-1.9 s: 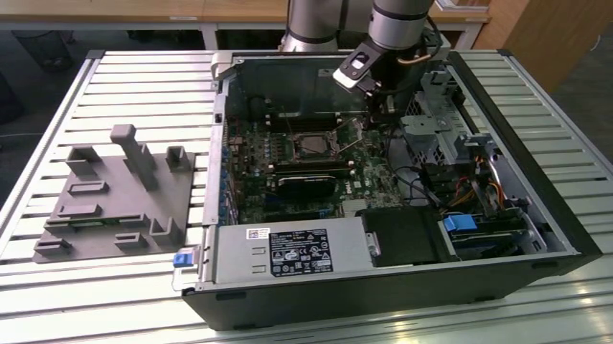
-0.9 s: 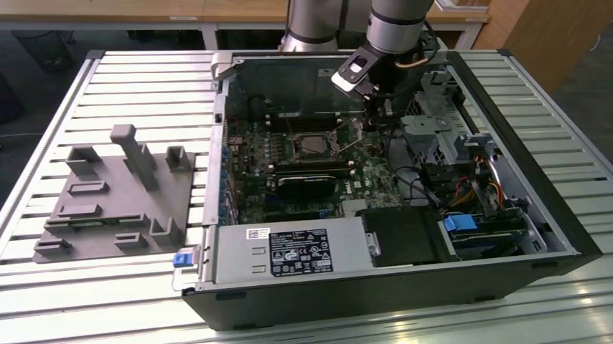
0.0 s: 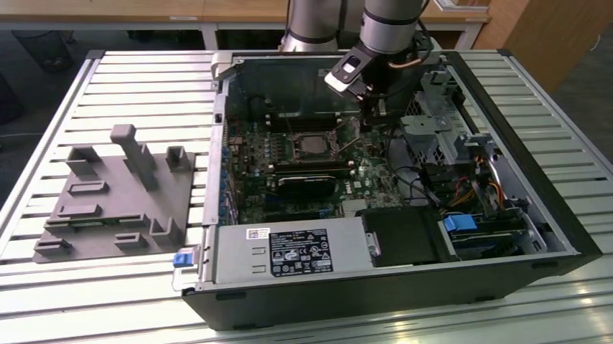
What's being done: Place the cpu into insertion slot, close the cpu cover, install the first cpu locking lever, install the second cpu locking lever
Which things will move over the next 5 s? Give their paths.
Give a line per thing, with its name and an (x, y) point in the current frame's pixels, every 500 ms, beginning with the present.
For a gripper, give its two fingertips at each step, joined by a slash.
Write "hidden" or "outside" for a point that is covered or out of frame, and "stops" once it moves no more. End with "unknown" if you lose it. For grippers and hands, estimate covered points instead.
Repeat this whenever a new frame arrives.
metal CPU socket cover: (347, 134) (346, 133) (344, 132) (343, 132) (340, 132) (339, 131) (337, 131) (335, 131) stops
gripper: (373, 146)/(372, 145) (369, 146)/(369, 146) (366, 146)/(366, 146) (363, 147)/(363, 146) (359, 147)/(359, 146) (356, 147)/(356, 147) (353, 147)/(353, 147) (349, 148)/(349, 147) (346, 148)/(346, 148) (344, 148)/(344, 148) (341, 149)/(341, 148)

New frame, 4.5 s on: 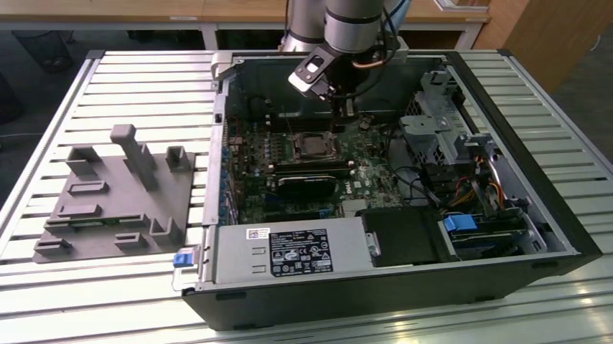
metal CPU socket cover: (331, 131) (330, 131) (329, 132) (329, 132) (327, 132) (324, 133) (322, 134) (321, 135) stops
gripper: (344, 148)/(344, 148) (341, 149)/(341, 148) (340, 149)/(340, 149) (339, 149)/(339, 149) (337, 150)/(337, 150) (333, 152)/(333, 152) (328, 154)/(328, 153) (328, 154)/(328, 154) (327, 155)/(327, 155) (326, 156)/(326, 156) (322, 157)/(322, 157)

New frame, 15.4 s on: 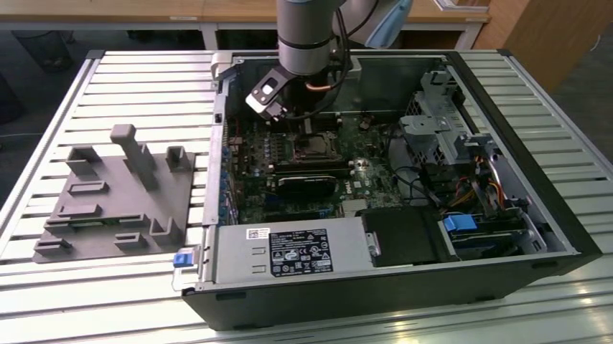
gripper: (309, 163)/(309, 163) (309, 161)/(309, 161) (310, 160)/(310, 160) (313, 160)/(313, 159) (317, 159)/(317, 159) stops

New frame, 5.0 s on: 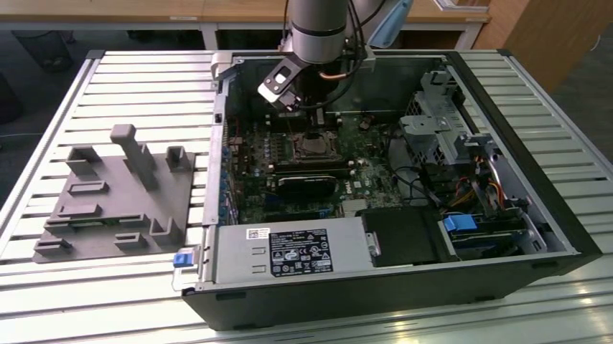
gripper: (319, 156)/(319, 156) (319, 155)/(319, 155) (319, 155)/(319, 155) (319, 154)/(319, 154) (319, 153)/(319, 153) (319, 153)/(319, 153) (319, 152)/(319, 152) (319, 151)/(319, 151) (319, 148)/(319, 148) (320, 143)/(320, 142) (320, 136)/(320, 136)

